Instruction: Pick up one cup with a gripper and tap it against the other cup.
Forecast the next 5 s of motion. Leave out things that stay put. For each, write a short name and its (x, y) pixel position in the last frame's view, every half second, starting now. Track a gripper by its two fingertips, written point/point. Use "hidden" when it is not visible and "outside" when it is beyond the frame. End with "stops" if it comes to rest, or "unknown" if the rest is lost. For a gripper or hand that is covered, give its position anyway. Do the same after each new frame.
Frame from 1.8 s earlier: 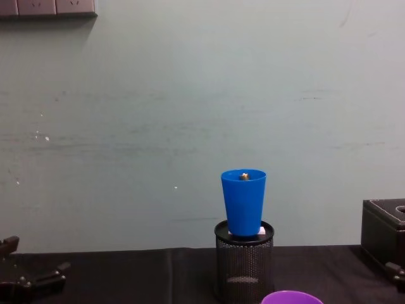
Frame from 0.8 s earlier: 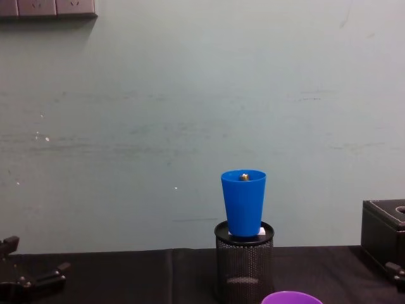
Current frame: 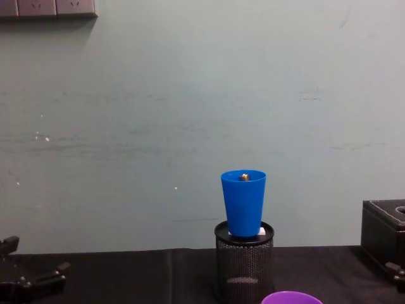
purple plastic cup: (292, 300) (292, 300) (292, 300) (292, 300) (292, 300) (292, 300) (290, 300) (292, 300) (291, 300) (289, 299) (285, 269)
robot's right gripper: (390, 270)/outside (390, 270)/outside (390, 270)/outside (371, 239)/outside (347, 283)/(389, 250) outside/(365, 293) outside/(328, 300) outside/(307, 303) outside/(307, 302) outside (270, 268)/(296, 245)

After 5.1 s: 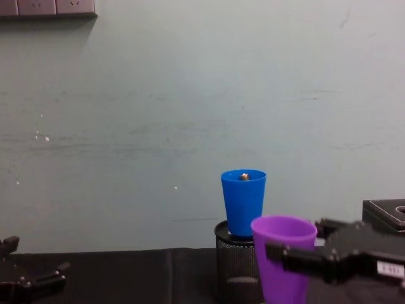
purple plastic cup: (284, 261) (277, 211) (261, 204) (251, 201) stops
robot's right gripper: (268, 250)/(293, 229) (262, 195)/(286, 182) (247, 188)/(270, 177) (235, 186)/(258, 173) stops

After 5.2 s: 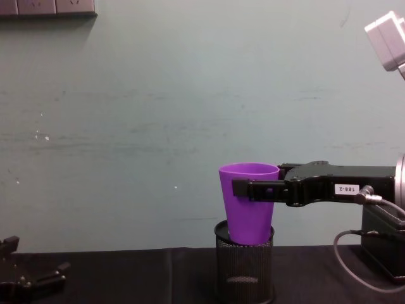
purple plastic cup: (249, 203) (249, 203) (249, 203) (249, 203) (249, 203) (236, 209) (223, 223) (237, 226) (248, 210) (247, 199) (246, 193)
robot's right gripper: (235, 188)/(258, 174) (235, 188)/(258, 175) (235, 188)/(258, 175) (235, 188)/(258, 175) (235, 188)/(258, 174) (228, 189)/(250, 176) (205, 208)/(230, 195) (222, 212)/(250, 199) (231, 196)/(260, 185) (231, 185)/(260, 175) (229, 179)/(258, 169)

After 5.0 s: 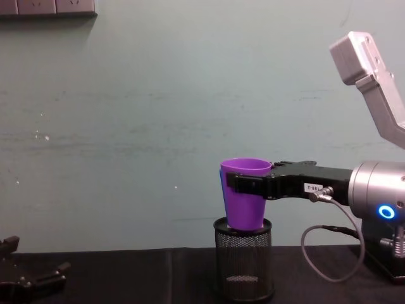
purple plastic cup: (246, 193) (244, 193) (244, 193) (244, 193) (244, 193) (244, 193) (244, 193) (244, 193) (244, 193) (236, 196) (227, 225)
robot's right gripper: (229, 179)/(258, 169) (228, 179)/(257, 169) (228, 179)/(257, 170) (228, 179)/(257, 169) (228, 179)/(257, 169) (228, 179)/(257, 169) (228, 179)/(257, 169) (228, 179)/(257, 169) (228, 179)/(257, 169) (220, 182)/(248, 171) (208, 211)/(240, 194)

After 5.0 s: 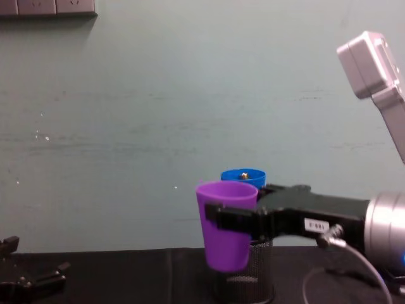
purple plastic cup: (227, 225) (251, 270) (271, 288) (275, 294) (273, 298) stops
robot's right gripper: (208, 211)/(240, 194) (236, 276)/(271, 252) outside/(285, 282) outside/(292, 296) outside outside outside/(294, 298) (246, 262)/(299, 231) (319, 258)/(380, 243) (349, 271)/outside (348, 270)/outside

